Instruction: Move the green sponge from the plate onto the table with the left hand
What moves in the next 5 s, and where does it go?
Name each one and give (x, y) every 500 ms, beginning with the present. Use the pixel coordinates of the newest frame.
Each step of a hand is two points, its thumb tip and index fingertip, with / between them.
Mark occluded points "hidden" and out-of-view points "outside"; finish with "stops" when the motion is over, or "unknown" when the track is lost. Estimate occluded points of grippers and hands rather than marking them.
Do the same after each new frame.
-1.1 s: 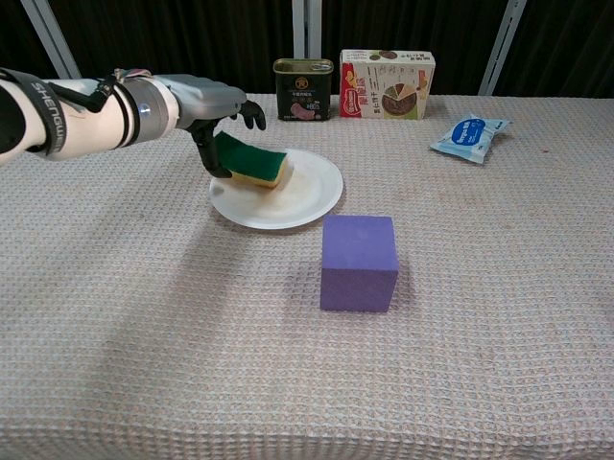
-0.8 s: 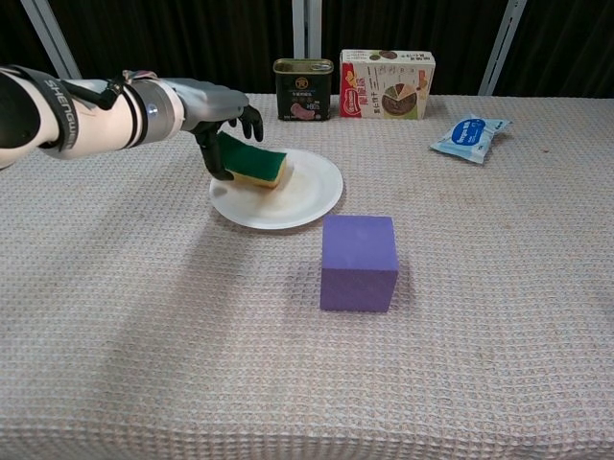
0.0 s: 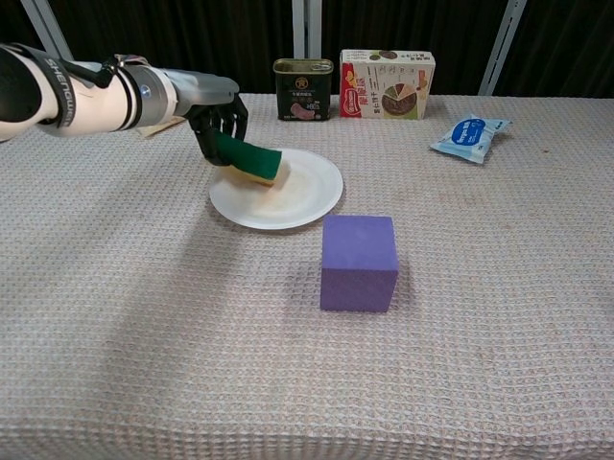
green and yellow sponge: (243, 157) (264, 161) (252, 185) (241, 164) (238, 183) (248, 165) (244, 173) (241, 163) (241, 161) (204, 141) (162, 144)
left robot hand: (224, 163)/(239, 140) (245, 164)/(260, 142) (235, 192)/(254, 168) (221, 171)/(240, 146) (219, 195)/(244, 170) (228, 178)/(254, 151) (222, 186)/(249, 159) (218, 172)/(247, 148) (219, 173)/(247, 145) (187, 162)/(207, 125) (142, 157)/(160, 100)

